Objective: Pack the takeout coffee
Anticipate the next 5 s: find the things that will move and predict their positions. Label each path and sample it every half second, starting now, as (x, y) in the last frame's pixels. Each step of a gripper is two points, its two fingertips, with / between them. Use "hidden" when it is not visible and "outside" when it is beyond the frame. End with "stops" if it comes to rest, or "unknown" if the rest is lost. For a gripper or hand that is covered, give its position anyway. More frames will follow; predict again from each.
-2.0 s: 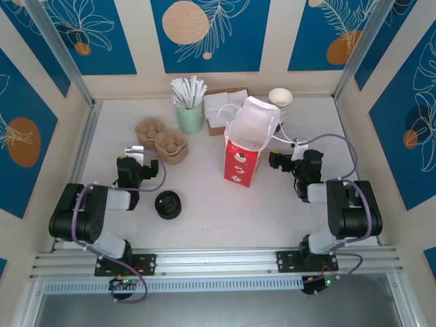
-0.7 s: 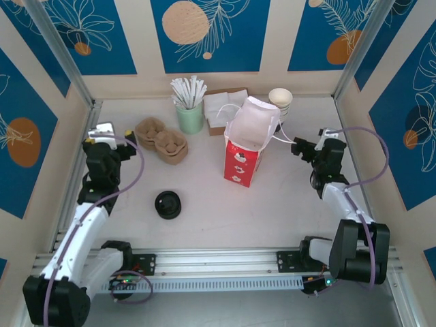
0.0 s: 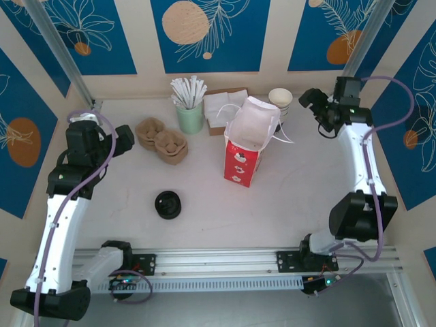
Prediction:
green paper cup: (280, 102) (280, 102) (279, 102) (278, 101) (281, 100) (297, 94) (313, 89) (298, 135) (282, 181) (251, 200) (215, 200)
robot's left gripper: (96, 142)/(124, 131) (101, 145)/(128, 135) (102, 147)/(129, 137) (102, 148)/(129, 138) (102, 149)/(129, 139) (100, 144)/(128, 134) (104, 143)/(130, 133) (113, 151)/(138, 142) (125, 168)/(148, 159) (136, 183)/(156, 174) (145, 198)/(163, 192)
robot's right gripper: (305, 100)/(321, 117) (288, 95)/(303, 107) (287, 97)/(296, 102) (289, 99)/(292, 101) (290, 96)/(291, 97) (299, 81)/(299, 81) (331, 88)/(331, 88) (329, 154)/(329, 154) (300, 179)/(300, 180) (266, 195)/(267, 195) (231, 194)/(231, 194)

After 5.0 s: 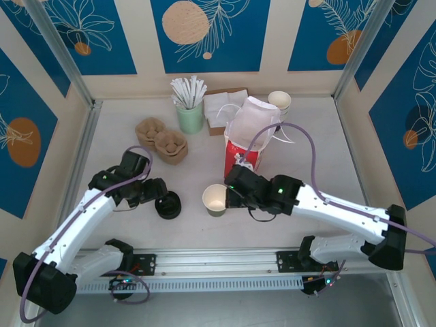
green paper cup: (215, 200) (205, 199) stops
black plastic lid: (168, 204) (168, 204) (168, 204) (168, 204) (168, 203) (169, 202) (170, 202) (168, 196) (169, 189) (174, 184) (177, 180)
robot's left gripper: (145, 198)/(163, 192) (149, 199)/(165, 195) (153, 200)/(167, 197) (155, 201)/(166, 200) (155, 200)/(164, 200) (155, 200)/(162, 200) (156, 200)/(161, 200) (156, 198)/(159, 198) (156, 187)/(159, 187) (163, 184)/(166, 184) (166, 182)/(168, 181)
robot's right gripper: (230, 194)/(231, 194) (218, 192)/(219, 192) (214, 187)/(215, 187) (216, 190)/(217, 190) (215, 191)/(221, 191) (216, 191)/(224, 191) (215, 186)/(224, 186) (213, 181)/(222, 181) (201, 176)/(212, 176) (188, 177)/(201, 176) (185, 179)/(198, 179)

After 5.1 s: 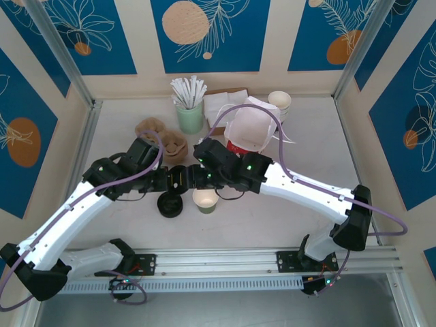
black plastic lid: (177, 180) (181, 178) (187, 176) (197, 181) (206, 188) (209, 188) (211, 188) (211, 187) (205, 185) (198, 189) (198, 192)
robot's left gripper: (166, 181)/(169, 181) (168, 180)/(171, 179) (164, 167)/(178, 170) (167, 168)/(176, 183) (189, 180)/(191, 200) (200, 186)/(200, 200) (201, 191)/(201, 196) (201, 187)/(202, 190) (197, 186)/(197, 187) (186, 191)/(187, 191) (191, 192)/(191, 192)
robot's right gripper: (185, 179)/(196, 179) (191, 177)/(194, 177) (198, 174)/(200, 175) (207, 181)/(209, 181) (217, 188)/(219, 189) (219, 191)/(221, 192) (220, 191)/(222, 192) (226, 178)/(233, 181) (243, 182)/(250, 184) (238, 196)/(244, 198) (234, 198)/(241, 201)

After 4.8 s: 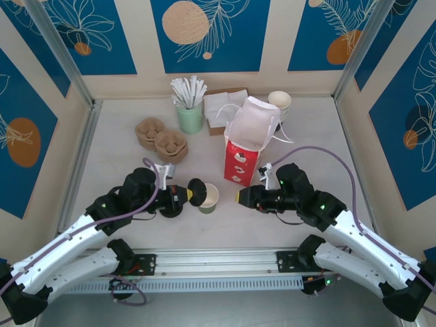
robot's left gripper: (189, 193)/(189, 193) (192, 191)/(192, 191) (192, 195)/(192, 195) (193, 195)/(194, 194) (191, 196)/(194, 194) (190, 199)/(194, 196) (190, 199)/(195, 196) (190, 200)/(197, 196) (185, 197)/(197, 193) (187, 192)/(200, 189) (189, 194)/(200, 191)
robot's right gripper: (236, 198)/(242, 200) (230, 197)/(237, 199) (226, 194)/(232, 197) (224, 194)/(230, 197) (222, 195)/(229, 198) (219, 196)/(226, 198) (217, 196)/(226, 199) (216, 195)/(224, 197) (214, 195)/(223, 197) stops

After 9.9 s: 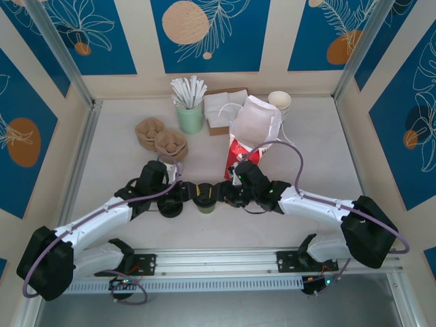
robot's left gripper: (194, 194)/(199, 193) (194, 194)/(199, 192) (192, 194)/(199, 192) (192, 191)/(200, 189) (187, 183)/(197, 181) (161, 165)/(173, 161) (149, 162)/(159, 153) (157, 156)/(164, 148) (160, 152)/(166, 146) (161, 150)/(166, 145) (163, 145)/(165, 143)
robot's right gripper: (212, 195)/(220, 198) (211, 195)/(219, 198) (211, 194)/(222, 197) (212, 195)/(224, 198) (214, 192)/(227, 196) (220, 184)/(232, 188) (238, 166)/(248, 168) (246, 156)/(255, 159) (249, 154)/(257, 158) (252, 152)/(259, 156) (254, 153)/(261, 157)

